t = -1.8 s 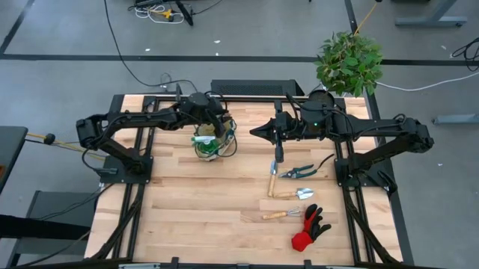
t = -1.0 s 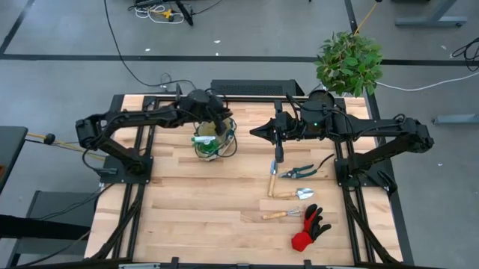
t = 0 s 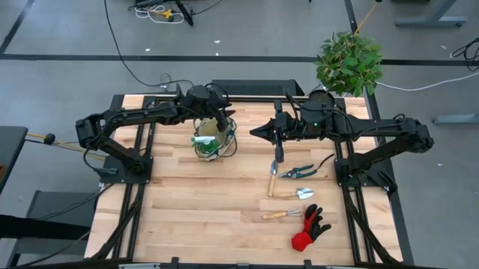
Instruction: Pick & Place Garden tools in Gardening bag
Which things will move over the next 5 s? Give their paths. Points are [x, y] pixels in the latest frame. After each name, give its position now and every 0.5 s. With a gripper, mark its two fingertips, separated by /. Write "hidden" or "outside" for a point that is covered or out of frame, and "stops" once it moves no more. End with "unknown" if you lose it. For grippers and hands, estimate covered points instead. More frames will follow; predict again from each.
robot's left gripper: [231, 105]/[235, 112] [233, 108]/[236, 114] [234, 115]/[235, 119] [235, 123]/[236, 126] [228, 124]/[229, 127] [215, 121]/[216, 125] stops
robot's right gripper: [250, 133]/[250, 133] [250, 133]/[250, 133] [251, 134]/[251, 134] [251, 136]/[251, 134] [262, 136]/[262, 132] [272, 141]/[272, 137] [283, 150]/[283, 146] [298, 155]/[297, 151] [304, 165]/[303, 160] [309, 173]/[306, 163] [308, 176]/[305, 167]

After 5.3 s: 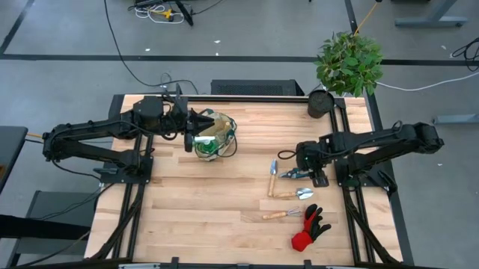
teal pruning shears: [299, 173] [299, 173] [299, 173] [299, 173] [299, 173] [299, 173] [299, 173] [298, 173] [297, 172] [287, 166] [276, 157]
robot's right gripper: [307, 176]/[305, 167] [306, 173]/[304, 163] [305, 174]/[304, 164] [305, 177]/[303, 168] [304, 180]/[302, 170] [307, 180]/[305, 171] [306, 179]/[305, 173] [306, 177]/[305, 175] [306, 177]/[305, 175] [295, 172]/[294, 169] [280, 167]/[279, 164]

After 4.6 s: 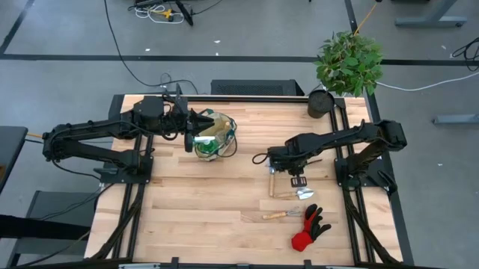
teal pruning shears: [284, 164] [274, 155] [264, 145] [254, 135] [263, 124] [272, 112] [281, 101] [271, 108] [261, 116] stops
robot's right gripper: [292, 171]/[292, 168] [276, 165]/[276, 163] [265, 154]/[265, 151] [255, 142]/[255, 139] [261, 120]/[261, 117] [276, 112]/[276, 109] [279, 112]/[279, 109] [261, 122]/[261, 119] [257, 123]/[257, 121] [257, 119]/[258, 117] [257, 119]/[258, 117]

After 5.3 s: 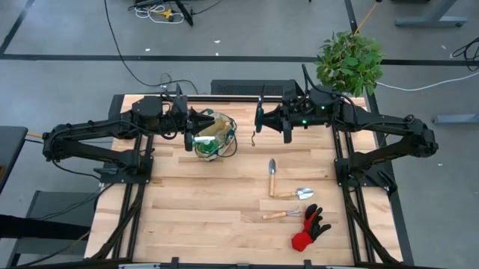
teal pruning shears: [259, 114] [259, 116] [259, 117] [260, 117] [260, 118] [257, 118] [253, 119] [251, 118] [249, 116] stops
robot's left gripper: [214, 119]/[215, 122] [214, 119]/[215, 122] [214, 119]/[215, 122] [214, 119]/[215, 122] [214, 119]/[215, 122] [214, 119]/[215, 122] [214, 119]/[215, 122] [214, 119]/[215, 122] [217, 120]/[217, 123] [225, 113]/[227, 116] [234, 115]/[237, 117]
robot's right gripper: [257, 120]/[257, 119] [257, 122]/[257, 120] [258, 123]/[258, 121] [258, 123]/[258, 121] [258, 123]/[258, 121] [256, 122]/[256, 121] [251, 121]/[251, 121] [248, 119]/[249, 119] [247, 118]/[248, 117] stops

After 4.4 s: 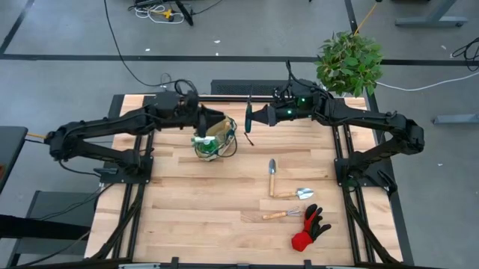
robot's left gripper: [223, 114]/[225, 117] [231, 115]/[234, 118] [238, 116]/[240, 118] [243, 120]/[245, 123] [245, 119]/[247, 121] [245, 119]/[247, 122] [238, 115]/[240, 119] [232, 110]/[232, 121] [234, 116]/[233, 131] [235, 117]/[233, 126] [236, 122]/[234, 128]

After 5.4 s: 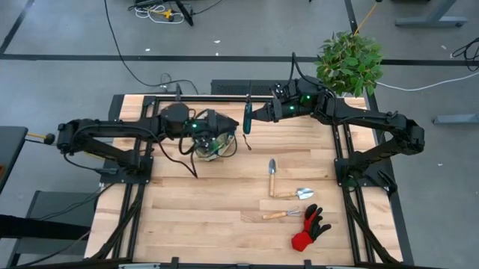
teal pruning shears: [248, 114] [248, 114] [248, 114] [248, 114] [248, 114] [248, 114] [247, 113] [246, 111] [241, 104] stops
robot's left gripper: [239, 124]/[236, 128] [244, 123]/[242, 127] [249, 124]/[247, 127] [248, 124]/[247, 126] [248, 125]/[247, 125] [248, 125]/[247, 126] [247, 123]/[247, 123] [246, 120]/[246, 121] [243, 114]/[242, 115] stops
robot's right gripper: [246, 115]/[246, 115] [246, 115]/[246, 115] [246, 115]/[246, 115] [246, 115]/[246, 116] [246, 116]/[246, 116] [246, 115]/[246, 117] [247, 115]/[246, 117] [248, 117]/[248, 118] [250, 112]/[249, 113] [251, 107]/[251, 106] [255, 103]/[255, 103]

